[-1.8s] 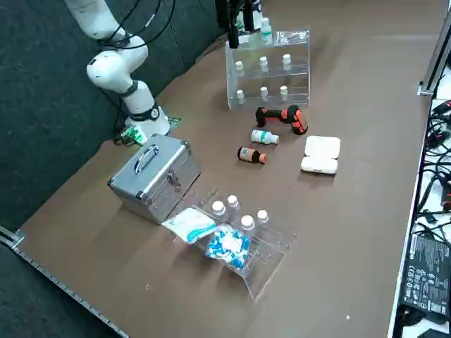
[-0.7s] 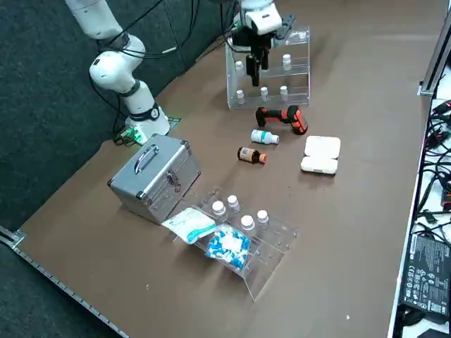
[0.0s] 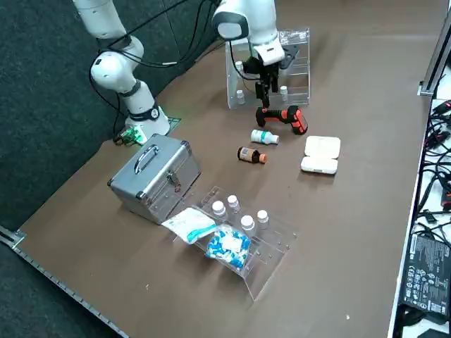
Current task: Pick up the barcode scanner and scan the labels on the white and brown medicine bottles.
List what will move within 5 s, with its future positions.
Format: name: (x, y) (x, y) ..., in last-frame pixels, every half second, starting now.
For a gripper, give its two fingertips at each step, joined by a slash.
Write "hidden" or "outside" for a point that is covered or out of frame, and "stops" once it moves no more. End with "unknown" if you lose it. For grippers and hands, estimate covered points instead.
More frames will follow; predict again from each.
black and orange barcode scanner: (283, 118) (283, 118) (283, 118) (283, 117) (284, 113) (284, 110) (280, 104) (267, 98) (252, 101) (246, 104) (243, 106)
gripper: (266, 107)/(275, 93) (270, 119)/(279, 105) (272, 121)/(281, 107) (274, 125)/(282, 111) (279, 128)/(283, 120) (281, 125)/(285, 119) (279, 113)/(283, 106) (259, 105)/(265, 99) (244, 107)/(250, 101) (236, 113)/(242, 107) (235, 114)/(241, 109)

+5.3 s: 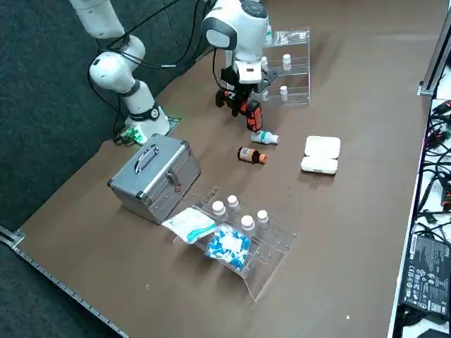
black and orange barcode scanner: (242, 108) (239, 111) (237, 114) (234, 118) (231, 125) (230, 129) (233, 128) (250, 112) (268, 96) (271, 102) (275, 108)
gripper: (236, 116)/(242, 110) (237, 118)/(243, 112) (233, 121)/(239, 115) (227, 128)/(233, 121) (224, 134)/(230, 127) (225, 139)/(230, 132) (226, 138)/(232, 131) (244, 119)/(249, 112) (262, 106)/(267, 100) (273, 114)/(277, 108) (273, 121)/(277, 115)

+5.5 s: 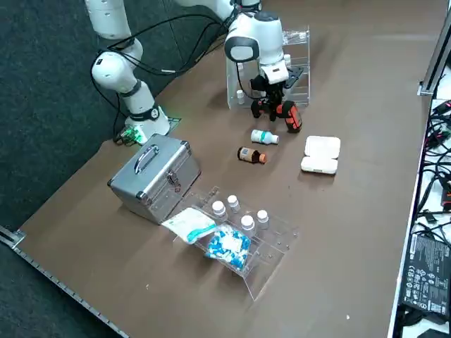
gripper: (274, 121)/(278, 115) (274, 122)/(278, 116) (272, 123)/(276, 117) (273, 124)/(277, 118) (271, 126)/(279, 114) (277, 120)/(286, 106) (281, 110)/(289, 96) (280, 102)/(287, 87) (269, 85)/(278, 69) (261, 57)/(272, 41) (246, 44)/(260, 28)

